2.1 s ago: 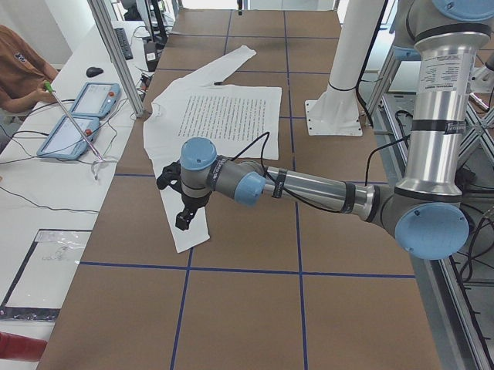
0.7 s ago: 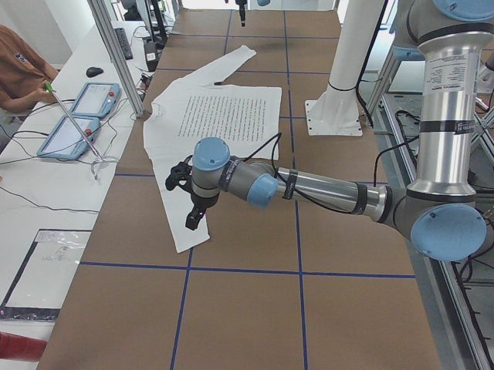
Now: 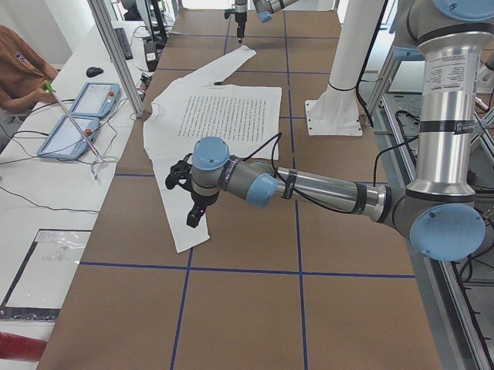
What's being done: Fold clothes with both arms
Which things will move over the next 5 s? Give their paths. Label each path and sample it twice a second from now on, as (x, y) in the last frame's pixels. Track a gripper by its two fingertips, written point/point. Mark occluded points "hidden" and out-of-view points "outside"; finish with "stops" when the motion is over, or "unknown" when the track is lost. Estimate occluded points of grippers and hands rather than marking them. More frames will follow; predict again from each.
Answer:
robot's left gripper: (195, 223)/(208, 201) (195, 222)/(208, 200) (195, 222)/(208, 200) (195, 221)/(208, 199) (195, 219)/(209, 197) (196, 218)/(209, 196) (196, 216)/(210, 195) (196, 216)/(210, 194) (196, 216)/(209, 195) (200, 211)/(212, 190) (204, 215)/(214, 194)
robot's right gripper: (240, 44)/(242, 39) (242, 49)/(245, 44) (243, 49)/(245, 47) (243, 47)/(243, 47) (228, 49)/(228, 49) (209, 60)/(209, 60) (193, 65)/(194, 65) (201, 98)/(202, 98) (206, 113)/(206, 112) (201, 119)/(205, 118) (194, 106)/(206, 105)

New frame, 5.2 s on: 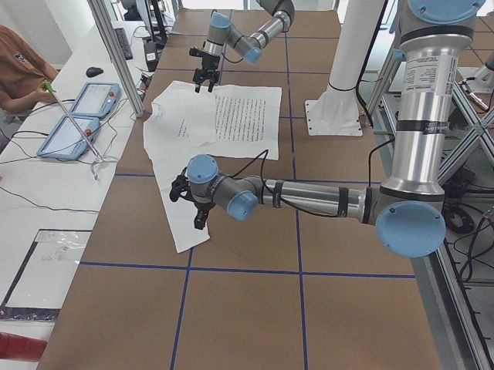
white long-sleeved printed shirt: (203, 136) (203, 136) (203, 136) (203, 136) (203, 136) (203, 135) (203, 135) (204, 133) (208, 127) (211, 122) (213, 119)
robot's left gripper: (202, 224)/(211, 202) (202, 242)/(207, 222) (209, 238)/(213, 222) (210, 239)/(213, 224) (206, 243)/(210, 229) (206, 240)/(208, 234) (207, 236)/(207, 236) (196, 200)/(196, 200) (186, 130)/(186, 130) (196, 80)/(196, 80) (213, 71)/(213, 71)
robot's right gripper: (197, 94)/(208, 94) (199, 72)/(211, 73) (199, 70)/(211, 71) (200, 70)/(212, 71) (200, 70)/(212, 71) (201, 69)/(212, 70) (201, 69)/(213, 70) (204, 64)/(215, 65) (203, 50)/(214, 51) (204, 42)/(215, 43) (205, 41)/(216, 42)

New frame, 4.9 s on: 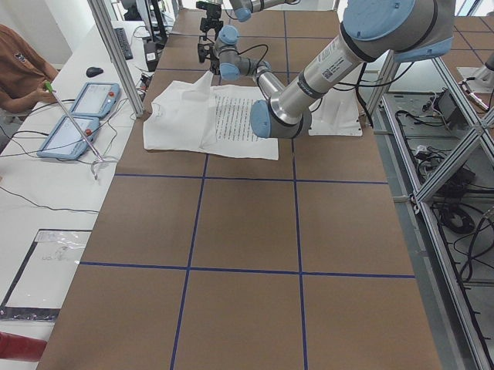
robot's left gripper: (211, 71)/(211, 70) (219, 75)/(219, 74) (220, 79)/(220, 68) (218, 90)/(219, 77) (215, 110)/(218, 97) (214, 116)/(217, 103) (215, 117)/(218, 104) (215, 118)/(218, 105) (215, 119)/(218, 106) (229, 135)/(229, 122) (257, 153)/(255, 140)
robot's right gripper: (205, 42)/(215, 42) (206, 41)/(217, 41) (207, 41)/(218, 42) (225, 56)/(234, 56) (260, 79)/(268, 74) (274, 89)/(281, 84) (276, 90)/(283, 86) (279, 91)/(283, 88) (281, 88)/(281, 88) stops

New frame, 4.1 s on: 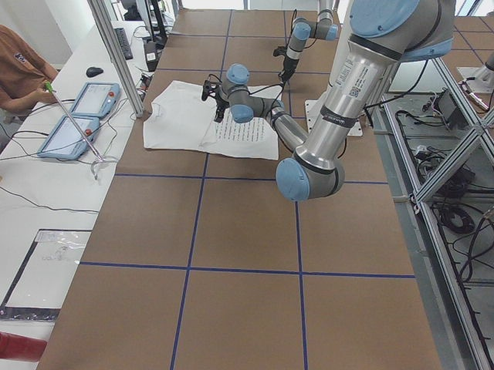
white long-sleeved printed shirt: (214, 119) (214, 119) (214, 119) (214, 119) (214, 119) (214, 119) (215, 119) (217, 118) (222, 116) (229, 113) (225, 114)
robot's left gripper: (215, 121)/(218, 108) (235, 142)/(235, 128) (262, 154)/(260, 141) (275, 158)/(272, 147) (276, 159)/(273, 150) (277, 161)/(274, 153) (277, 158)/(276, 155) (280, 150)/(279, 150) (291, 142)/(291, 141) (304, 130)/(304, 130) (297, 127)/(297, 126)
robot's right gripper: (281, 87)/(281, 87) (282, 85)/(282, 85) (282, 85)/(282, 85) (282, 85)/(282, 85) (282, 85)/(282, 85) (282, 85)/(282, 85) (282, 85)/(282, 85) (283, 85)/(283, 84) (290, 81)/(290, 81) (295, 75)/(295, 75) (287, 69)/(287, 69)

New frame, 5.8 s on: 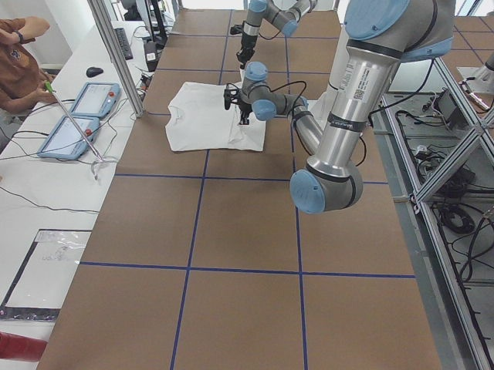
white long-sleeved printed shirt: (218, 116) (209, 116) (206, 116) stops
robot's left gripper: (242, 124)/(242, 124) (213, 124)/(213, 124) (195, 134)/(195, 133) (184, 145)/(184, 145) (179, 144)/(179, 144) (177, 145)/(177, 143) stops
robot's right gripper: (242, 69)/(242, 69) (215, 65)/(215, 65) (199, 67)/(199, 67) (192, 72)/(192, 72) (190, 72)/(190, 72) (189, 73)/(190, 72) (190, 71)/(199, 68) (219, 75)/(229, 73) (228, 82)/(239, 81) (231, 85)/(240, 83) (235, 85)/(235, 85)

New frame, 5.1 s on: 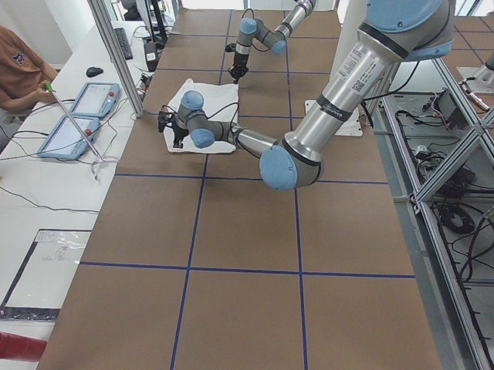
white long-sleeved printed shirt: (203, 118) (216, 110) (232, 104) (254, 99) (260, 97) (260, 97) (260, 97) (256, 99) (248, 103) (239, 108) (234, 110)
robot's left gripper: (175, 147)/(175, 143) (178, 145)/(178, 141) (196, 133)/(196, 127) (223, 122)/(222, 115) (255, 128)/(251, 117) (262, 132)/(257, 122) (257, 134)/(253, 125) (255, 133)/(254, 131) (241, 133)/(241, 133) (200, 126)/(200, 126) (177, 120)/(177, 120)
robot's right gripper: (235, 84)/(235, 84) (243, 74)/(243, 74) (276, 66)/(276, 66) (311, 70)/(312, 69) (302, 70)/(310, 61) (266, 64)/(278, 58) (259, 63)/(271, 58) (259, 63)/(272, 58) (259, 63)/(271, 58) (259, 64)/(271, 58) (254, 65)/(266, 61)

